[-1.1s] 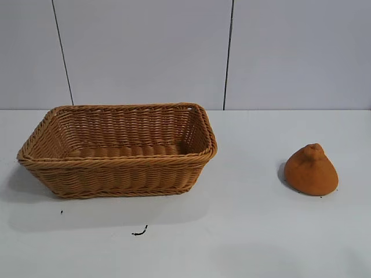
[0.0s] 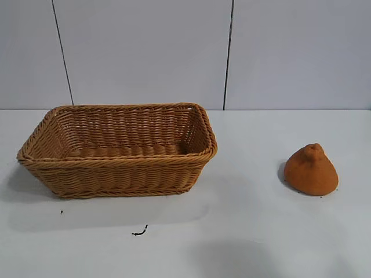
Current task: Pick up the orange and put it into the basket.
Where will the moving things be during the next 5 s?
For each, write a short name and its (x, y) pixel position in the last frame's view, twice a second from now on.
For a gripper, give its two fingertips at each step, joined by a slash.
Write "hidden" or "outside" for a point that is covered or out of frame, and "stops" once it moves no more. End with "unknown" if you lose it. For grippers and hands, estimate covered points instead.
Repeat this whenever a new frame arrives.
orange with knobbed top: (311, 170) (311, 170) (311, 170) (311, 170) (311, 170) (312, 166) (305, 82) (270, 54) (150, 53) (133, 135) (134, 152)
black robot gripper: outside outside (326, 103)/(370, 112) (305, 136)/(365, 143) (290, 157)/(347, 156) (299, 177)/(334, 169) (301, 91)/(320, 79) (264, 63)/(284, 52) (146, 65)/(165, 53) (132, 144)/(148, 133) (122, 121)/(171, 114)

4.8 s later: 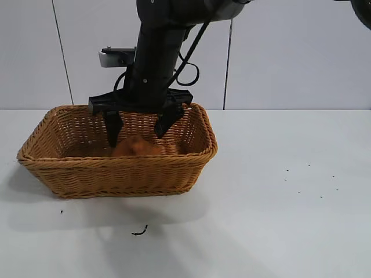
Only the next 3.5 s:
black robot gripper: (112, 147)/(159, 138) (136, 82)/(188, 79) (234, 67)/(282, 68) (268, 82)/(321, 83) (302, 98)/(361, 97) outside outside outside

